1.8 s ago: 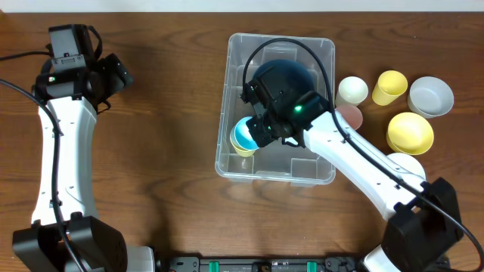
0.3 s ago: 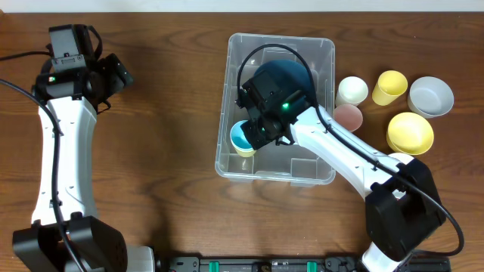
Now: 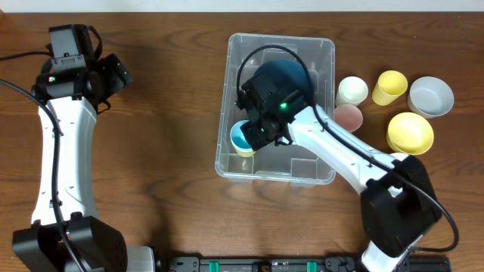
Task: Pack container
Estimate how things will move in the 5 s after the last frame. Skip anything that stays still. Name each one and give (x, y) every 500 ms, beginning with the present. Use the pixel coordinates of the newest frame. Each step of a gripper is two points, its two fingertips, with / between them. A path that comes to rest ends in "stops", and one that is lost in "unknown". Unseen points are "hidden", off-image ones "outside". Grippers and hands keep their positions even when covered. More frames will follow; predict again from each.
light blue cup: (244, 137) (245, 143) (242, 154) (242, 157) (240, 154) stops
yellow cup: (244, 141) (245, 146) (242, 155) (242, 158) (240, 156) stops
robot's right gripper: (247, 140)/(261, 133) (255, 145)/(260, 143) (251, 152)/(256, 149) (253, 154)/(256, 153) (245, 160)/(261, 150) (243, 138)/(264, 126) (302, 100)/(341, 91) (424, 99)/(476, 114) (458, 101)/outside (430, 68)/(467, 88) (398, 84)/(417, 89)

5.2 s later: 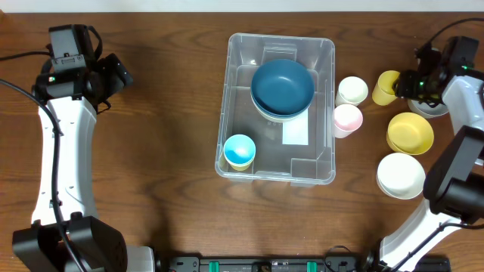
yellow cup: (389, 88) (384, 88) (344, 105) (286, 130) (251, 142) (239, 144) (238, 149) stops
robot's right gripper: (394, 86)/(408, 89) (394, 87)/(394, 87) (410, 58)/(410, 58) (304, 108)/(304, 108) (252, 135)/(252, 135) (249, 132)/(249, 132) (243, 138)/(261, 123) (319, 112)/(351, 106) (384, 108)/(418, 116) (356, 126)/(376, 130) (354, 125)/(372, 129)

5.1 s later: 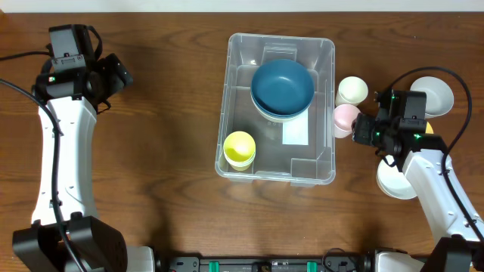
pink cup: (346, 121) (348, 128) (359, 119) (311, 105) (266, 116) (255, 127) stops
robot's right gripper: (354, 124)/(372, 128) (354, 127)/(360, 129) (375, 121)/(375, 121) (327, 100)/(327, 100) (279, 113)/(279, 113) (265, 125)/(268, 125) (257, 126)/(275, 122) (323, 90)/(352, 90) (391, 76)/(416, 86) (361, 86)/(381, 92) (351, 97)/(369, 102)

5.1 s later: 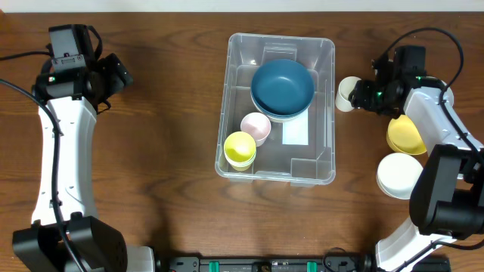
off-white cup: (350, 94) (348, 101) (356, 83) (317, 93) (262, 112) (262, 118) (261, 122) (256, 126) stops
robot's right gripper: (351, 97)/(368, 102) (358, 106)/(360, 106) (373, 85)/(373, 85) (330, 80)/(330, 80) (278, 108)/(278, 108) (276, 116)/(276, 116) (271, 119)/(285, 116) (305, 114)/(330, 114) (429, 122)/(454, 140) (438, 141)/(454, 159) (425, 138)/(436, 152)

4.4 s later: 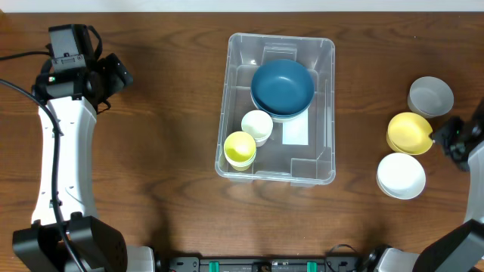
yellow bowl: (410, 134) (409, 134) (407, 134) (389, 108) (361, 74) (326, 106) (295, 148) (298, 142) stops
robot's right gripper: (440, 137)/(458, 156) (428, 138)/(439, 153) (420, 147)/(423, 151) (410, 141)/(410, 141) (383, 78)/(383, 78) (312, 112)/(312, 112) (309, 134)/(320, 132) (330, 128)/(349, 128) (404, 144)/(431, 166) (398, 173)/(419, 199) (396, 182)/(412, 206)

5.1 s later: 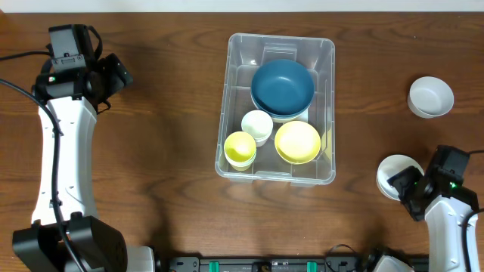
white bowl: (401, 178) (399, 173) (396, 168) (396, 166) (396, 166) (395, 160) (391, 127) (387, 95) (355, 88) (296, 114) (297, 127)
robot's right gripper: (398, 182)/(412, 203) (403, 167)/(414, 185) (400, 161)/(412, 179) (408, 168)/(422, 189) (416, 177)/(428, 199) (408, 173)/(416, 185) (409, 176)/(412, 179) (438, 129)/(438, 129) (348, 88)/(348, 88) (320, 112)/(320, 112) (317, 121)/(327, 119)

